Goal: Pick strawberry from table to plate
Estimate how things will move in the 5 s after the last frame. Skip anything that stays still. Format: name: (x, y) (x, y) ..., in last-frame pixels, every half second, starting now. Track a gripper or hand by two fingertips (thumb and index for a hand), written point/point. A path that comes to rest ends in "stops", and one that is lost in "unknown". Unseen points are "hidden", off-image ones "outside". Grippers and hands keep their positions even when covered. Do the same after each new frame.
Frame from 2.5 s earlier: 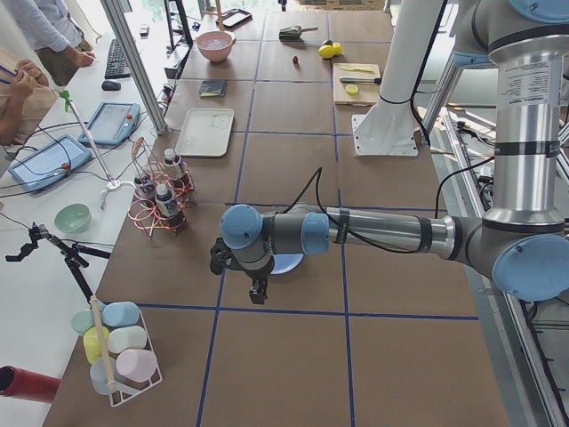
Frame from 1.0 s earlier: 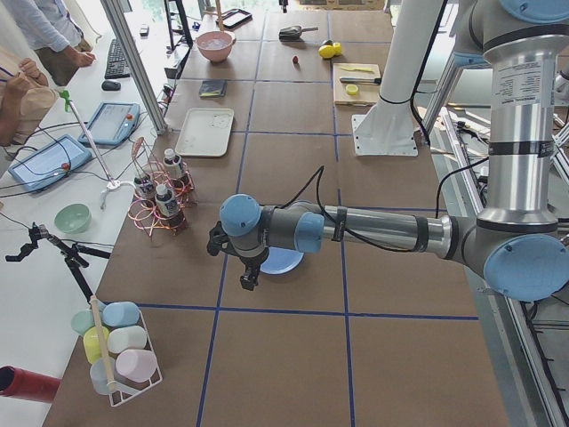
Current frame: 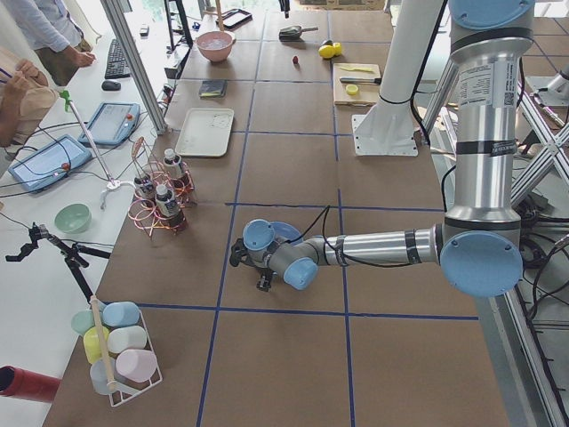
blue plate: (279, 240) (283, 233) (284, 190) (284, 142) (289, 135) (294, 129) stops
robot's left gripper: (267, 287)/(275, 266) (274, 268)/(274, 266) (277, 214)/(277, 212) (286, 164)/(286, 163) (299, 144)/(298, 144) (301, 147)/(300, 144) (304, 142)/(300, 128) (305, 138)/(301, 123) stops
robot's right gripper: (288, 23)/(284, 17) (288, 23)/(284, 17) (288, 24)/(284, 18) (288, 24)/(284, 19) (288, 25)/(284, 20) (288, 25)/(284, 20) (287, 33)/(285, 28) (287, 58)/(288, 52) (295, 67)/(295, 60) (296, 69)/(296, 63) (290, 70)/(291, 68)

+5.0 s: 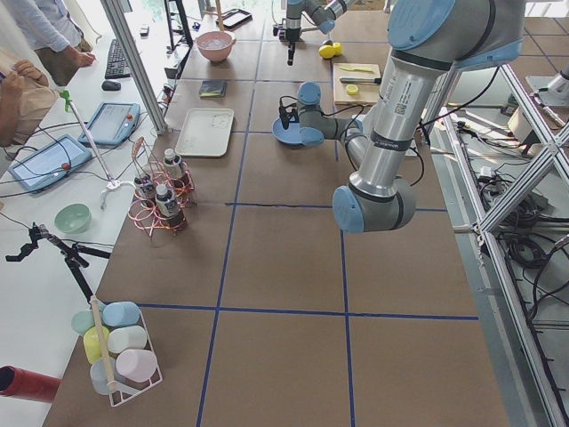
red strawberry: (290, 63) hidden hidden hidden hidden hidden hidden hidden (294, 127) stops
robot's left gripper: (305, 136)/(301, 121) (300, 128)/(297, 113) (286, 128)/(282, 110) (283, 133)/(279, 114) (283, 133)/(278, 114) (283, 133)/(278, 114) (283, 155)/(279, 133) (276, 192)/(281, 170) (262, 230)/(275, 208) (254, 277)/(271, 253) (261, 296)/(274, 266)
robot's right gripper: (290, 70)/(291, 67) (292, 98)/(294, 97) (296, 118)/(298, 117) (291, 130)/(294, 128) (293, 134)/(295, 131) (290, 131)/(297, 125) (289, 100)/(295, 94) (287, 58)/(289, 51) (287, 31)/(286, 25) (289, 21)/(287, 14) (289, 16)/(287, 9)

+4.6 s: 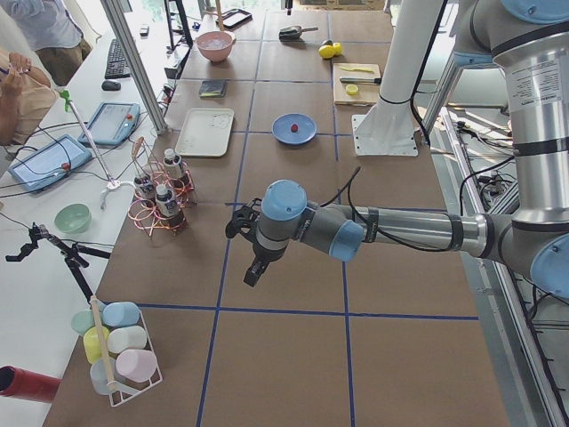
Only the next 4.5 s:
human hand on the left: (9, 73)/(18, 71) (8, 73)/(17, 72) outside outside outside outside outside (4, 70)/(8, 63) stops
middle human hand: (21, 67)/(28, 70) (23, 67)/(30, 71) (27, 68)/(35, 72) (31, 70)/(39, 75) (34, 73)/(41, 78) (37, 75)/(44, 81) stops
robot's left gripper: (253, 281)/(271, 256) (262, 296)/(274, 266) (262, 292)/(272, 261) (255, 297)/(266, 267) (256, 299)/(267, 270) (252, 295)/(264, 266) (252, 296)/(264, 267) (270, 309)/(279, 278) stops

